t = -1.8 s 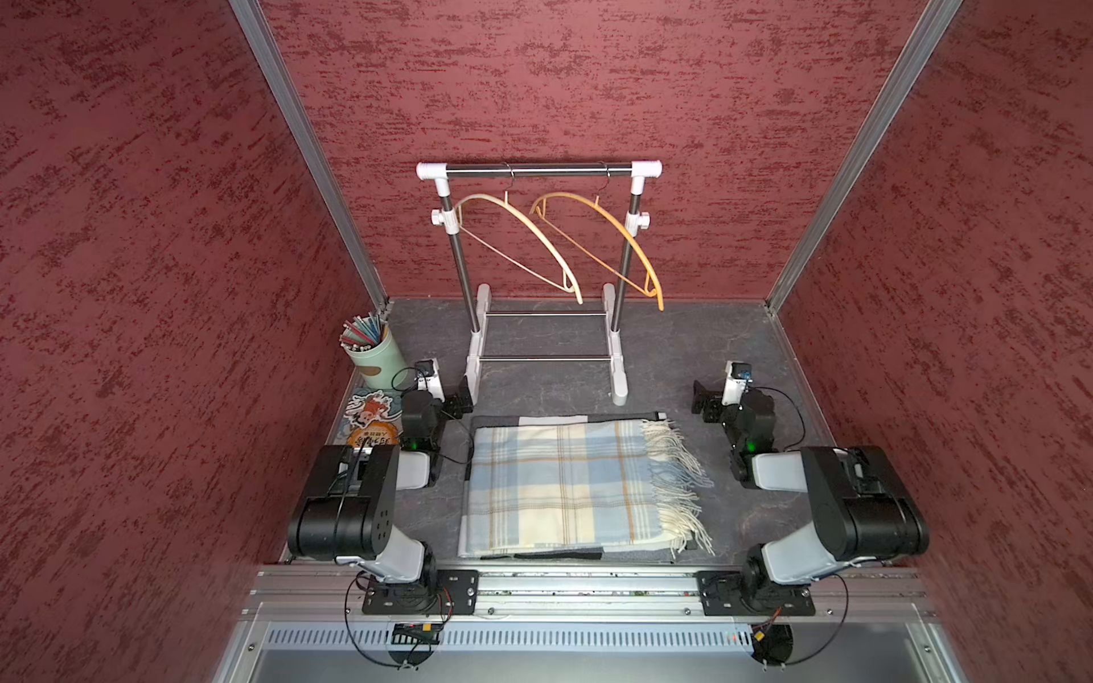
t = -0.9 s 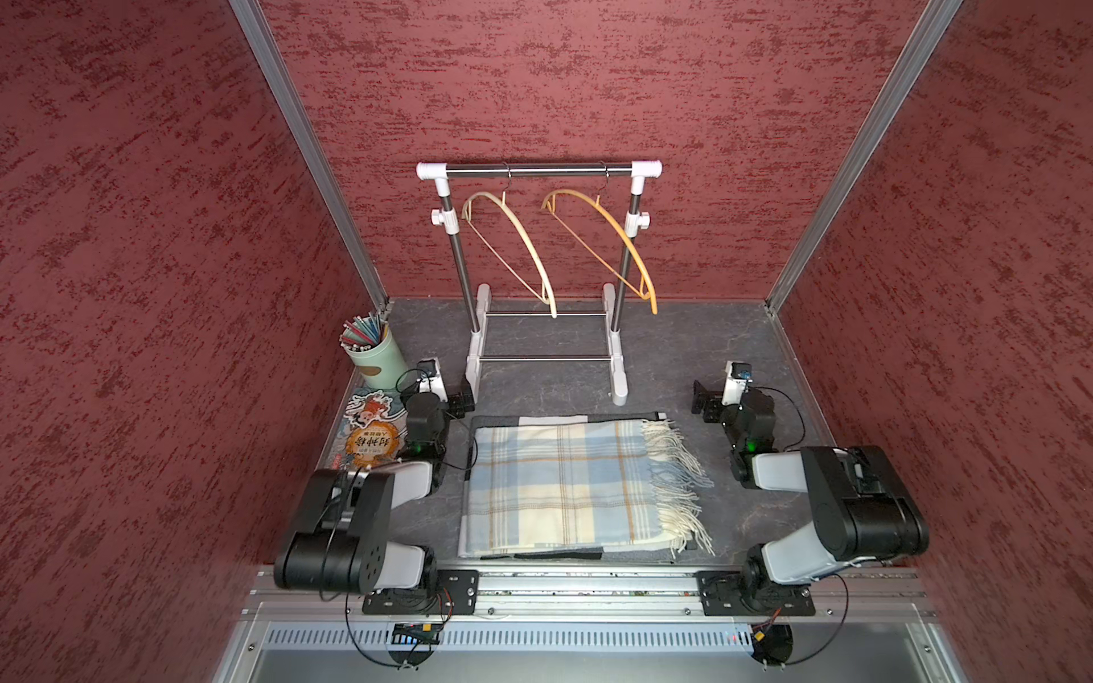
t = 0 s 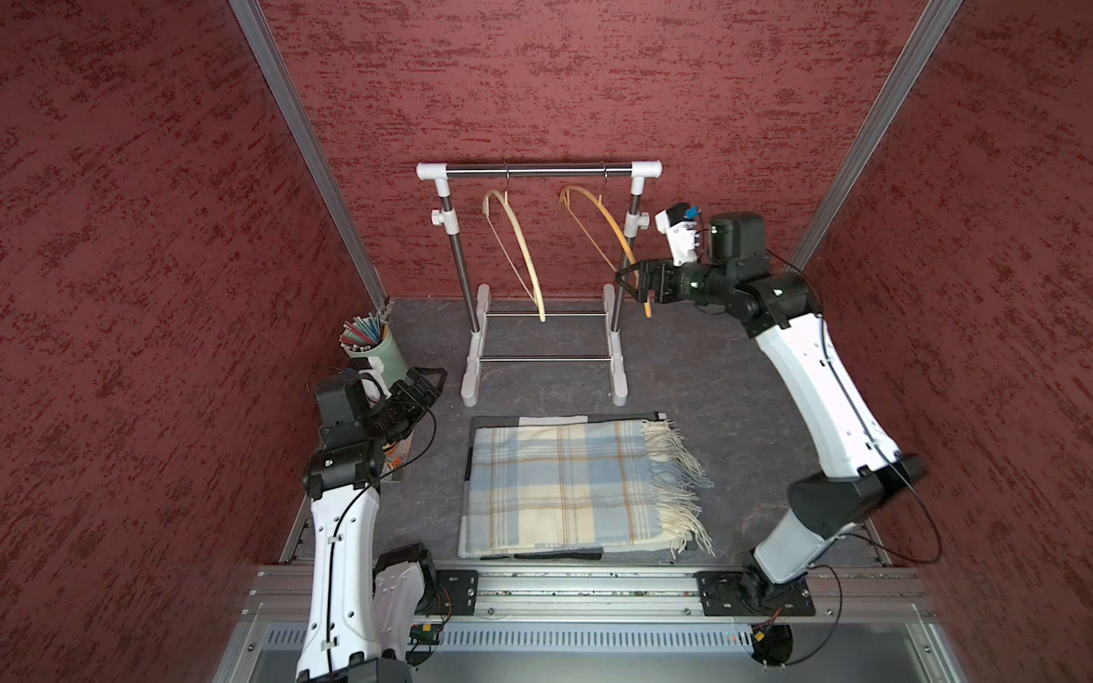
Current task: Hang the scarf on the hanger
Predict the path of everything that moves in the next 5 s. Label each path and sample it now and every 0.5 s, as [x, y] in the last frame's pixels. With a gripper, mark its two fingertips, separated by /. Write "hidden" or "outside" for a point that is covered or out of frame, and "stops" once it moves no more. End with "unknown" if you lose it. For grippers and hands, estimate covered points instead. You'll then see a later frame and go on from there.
orange hanger: [610, 242] [592, 240] [588, 236] [606, 247] [635, 318] [656, 391] [596, 444] [570, 452] [564, 458] [563, 463] [568, 468]
robot's left gripper: [423, 400]/[445, 372] [424, 400]/[445, 370] [421, 397]/[443, 368] [419, 391]/[442, 362] [429, 388]/[449, 360] [488, 440]/[516, 419] [461, 491]/[497, 467] [474, 490]/[494, 477] [465, 489]/[490, 471] [473, 495]/[493, 480] [517, 462]/[518, 461]
robot's right gripper: [620, 275]/[651, 272] [604, 286]/[622, 284] [602, 276]/[605, 276] [621, 284]/[625, 283] [643, 313]/[648, 311] [660, 432]/[663, 432] [595, 482]/[598, 482] [575, 501]/[578, 501] [574, 504]/[578, 503] [575, 516]/[579, 515] [579, 517]/[583, 516]

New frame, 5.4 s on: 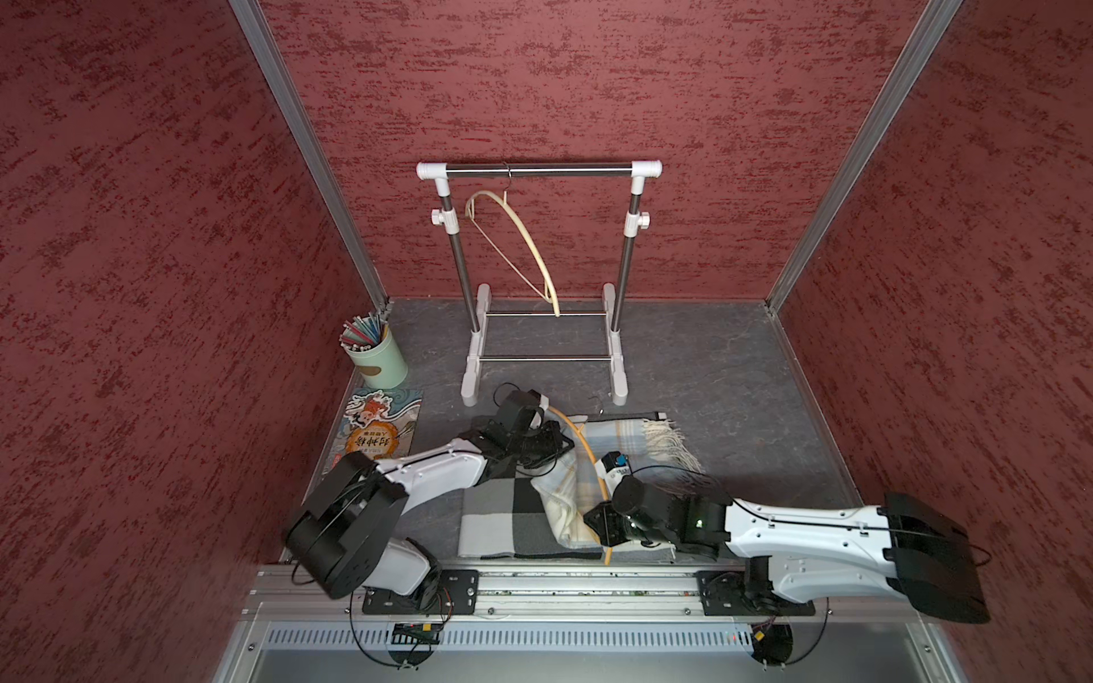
orange hanger: [577, 471] [582, 470] [583, 470] [582, 466] [579, 463] [572, 464] [571, 459] [565, 467] [554, 478] [546, 480] [543, 481]
robot's left gripper: [573, 446]/[573, 446] [579, 448]/[597, 440] [573, 449]/[574, 449] [590, 481]/[590, 481] [569, 474]/[596, 470] [533, 445]/[560, 428] [555, 414]/[587, 402] [558, 414]/[564, 413] [530, 429]/[531, 429] [528, 436]/[529, 435] [527, 437]/[527, 437]
robot's right gripper: [584, 522]/[588, 521] [592, 523]/[596, 522] [591, 524]/[595, 523] [589, 524]/[593, 523] [592, 521]/[596, 521] [586, 518]/[590, 517] [584, 514]/[588, 512] [582, 520]/[592, 514] [575, 540]/[604, 516] [570, 474]/[603, 471] [566, 457]/[596, 457]

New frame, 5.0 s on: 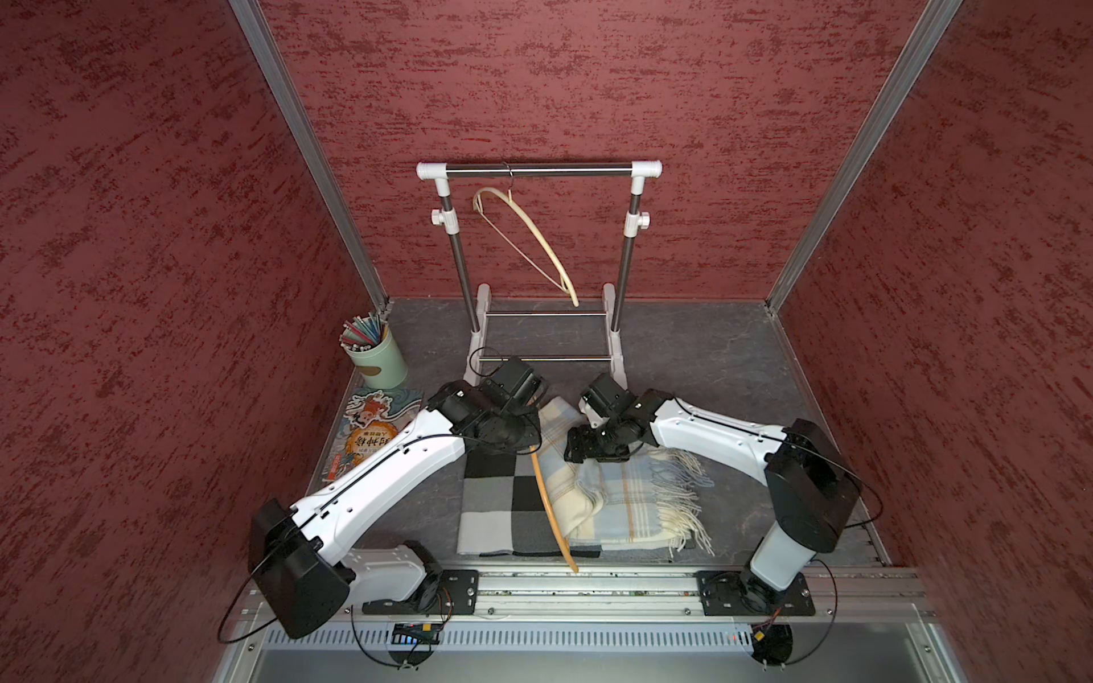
orange hanger: [543, 482] [543, 482] [554, 482] [566, 483] [568, 485] [578, 453] [578, 414] [576, 411] [574, 414] [581, 407] [586, 404]
pastel plaid fringed scarf: [615, 482] [615, 482] [623, 482] [632, 483] [635, 483] [638, 460] [610, 422] [608, 421] [598, 428] [599, 421] [599, 418]
robot's left gripper: [527, 438]/[527, 438] [528, 438]/[529, 438] [537, 437]/[538, 436] [546, 436]/[547, 436] [541, 442]/[542, 442] [545, 415]/[546, 415] [546, 343]/[546, 343] [545, 344]/[545, 344] [547, 344]/[548, 344] [554, 333]/[554, 333] [553, 333]/[554, 332]
robot's right gripper: [567, 457]/[596, 457] [571, 448]/[593, 447] [605, 440]/[606, 441] [657, 478]/[659, 478] [666, 466]/[668, 467] [663, 469]/[665, 470] [655, 431]/[656, 432] [636, 432]/[637, 433] [627, 443]/[627, 444] [618, 442]/[632, 456] [629, 430]/[646, 438]

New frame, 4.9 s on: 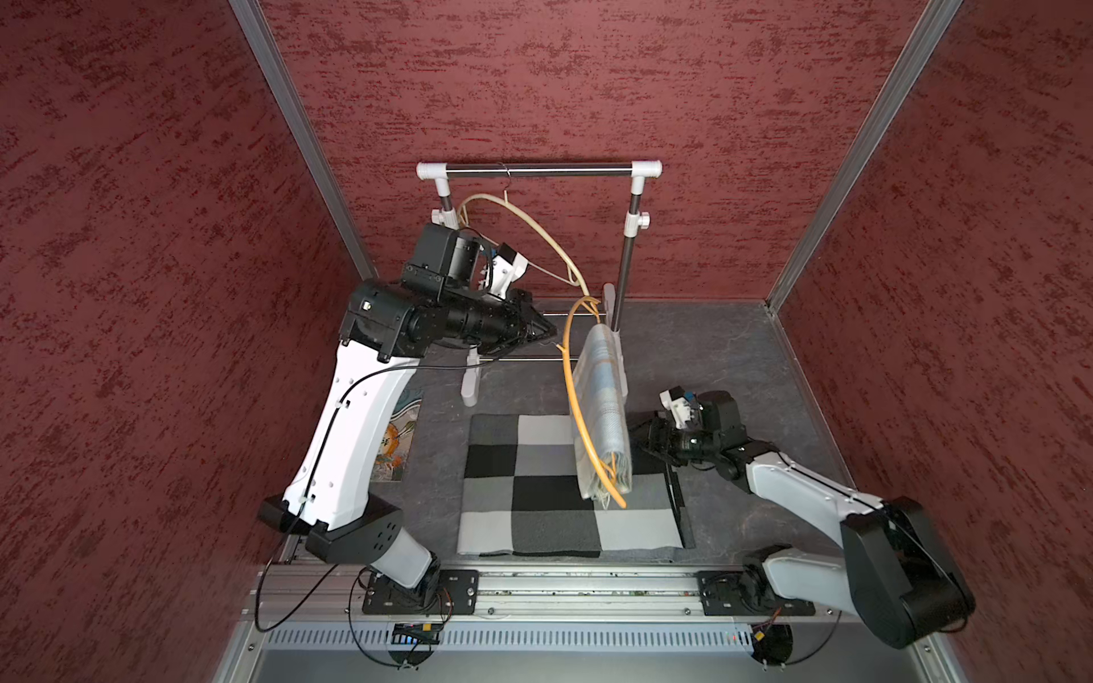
orange hanger: [587, 400] [582, 420] [586, 422] [582, 405] [581, 402] [586, 402] [611, 398] [613, 345] [578, 276] [576, 255] [585, 251]
pastel plaid fringed scarf: [601, 415] [589, 432] [605, 430] [591, 420] [586, 415] [587, 415] [596, 418] [608, 377] [566, 328] [570, 317] [579, 308]
robot's left gripper: [554, 332]/[554, 331] [559, 346]/[560, 346] [572, 354]/[572, 354] [568, 342]/[569, 342] [568, 339]/[568, 339] [566, 338]/[567, 338] [513, 321]/[560, 315] [507, 403]/[533, 389] [507, 421]/[533, 405] [501, 433]/[529, 418] [501, 433]/[529, 418]
robot's right gripper: [625, 434]/[641, 445] [640, 387]/[655, 392] [610, 369]/[621, 374] [611, 389]/[631, 387] [580, 442]/[595, 435] [569, 448]/[571, 446] [601, 434]/[602, 433] [606, 357]/[606, 358] [564, 266]/[565, 268] [575, 241]/[575, 244] [581, 248]/[580, 251]

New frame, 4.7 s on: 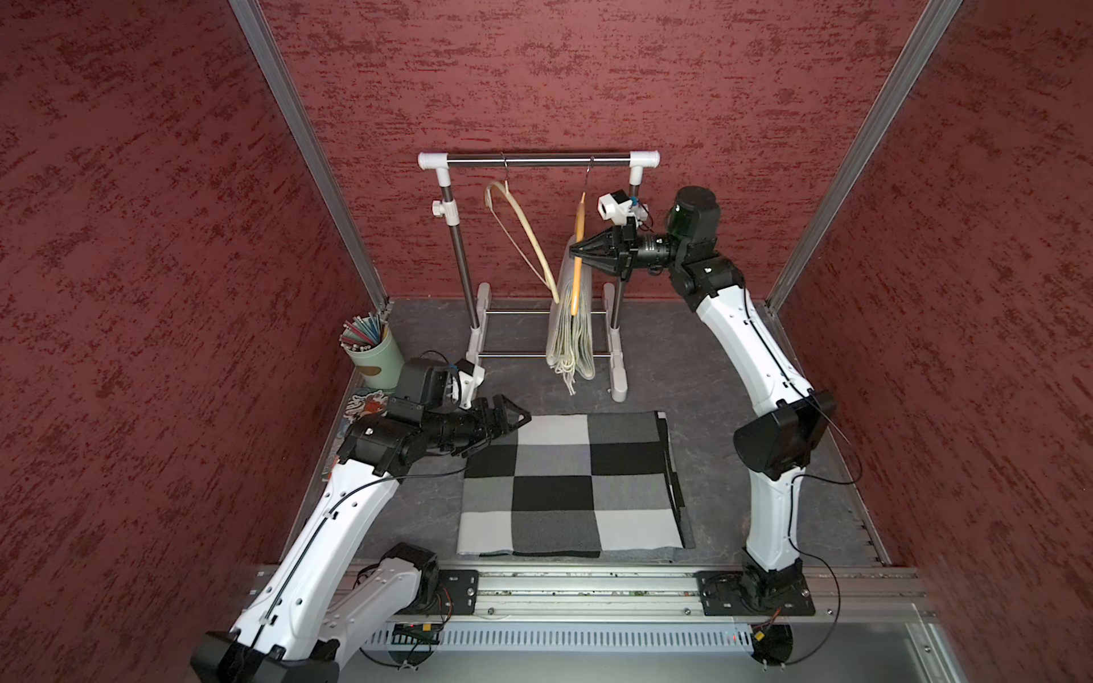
orange hanger: [577, 253] [591, 250] [598, 248] [594, 259] [598, 256] [603, 254] [607, 253] stops
cream hanger: [524, 237] [523, 239] [521, 239] [516, 240] [510, 246] [504, 251] [500, 247] [509, 263] [509, 334] [530, 407] [537, 440]
pastel plaid fringed scarf: [572, 316] [583, 303] [587, 298] [579, 294] [584, 289] stops
robot's left gripper: [501, 433]/[529, 418] [501, 433]/[529, 418] [501, 436]/[529, 421] [498, 419]/[529, 400] [506, 251]/[541, 229] [519, 256]/[528, 252] [506, 231]/[509, 230] [538, 265]/[539, 264] [537, 356]/[538, 356] [560, 462]/[562, 463] [568, 470]/[570, 471]
robot's right gripper: [576, 245]/[575, 248] [586, 257]/[586, 260] [598, 237]/[597, 240] [600, 240]/[600, 265] [677, 311]/[699, 316] [681, 356]/[704, 358] [679, 359]/[702, 362] [680, 365]/[702, 367] [680, 369]/[697, 365] [620, 429]/[633, 423] [573, 412]/[596, 416]

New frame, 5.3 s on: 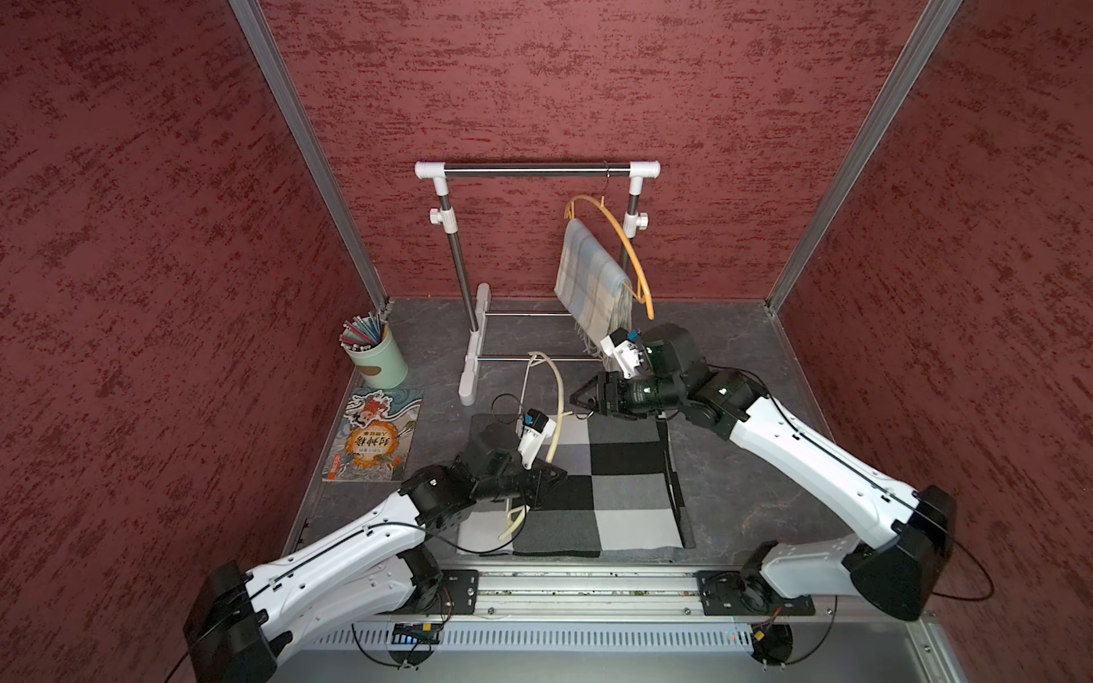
cream hanger: [536, 444] [535, 446] [535, 449] [538, 454] [552, 480] [553, 487] [557, 490] [568, 488] stops
black and grey checkered scarf: [572, 485] [572, 485] [572, 485] [572, 485] [572, 485] [574, 483] [593, 484] [608, 485] stops
robot's left gripper: [565, 475]/[566, 476] [563, 477]/[564, 477] [562, 478]/[564, 478] [543, 461]/[578, 473] [462, 490]/[499, 466] [482, 488]/[495, 479] [547, 465]/[549, 465] [588, 486]/[590, 486] [555, 464]/[581, 456] [570, 475]/[570, 475] [570, 515]/[570, 515]
robot's right gripper: [571, 400]/[588, 405] [573, 408]/[577, 410] [568, 416]/[572, 418] [571, 425]/[573, 426] [582, 452]/[583, 452] [583, 456]/[585, 457] [591, 458]/[593, 459] [600, 458]/[601, 458] [603, 454]/[604, 455] stops

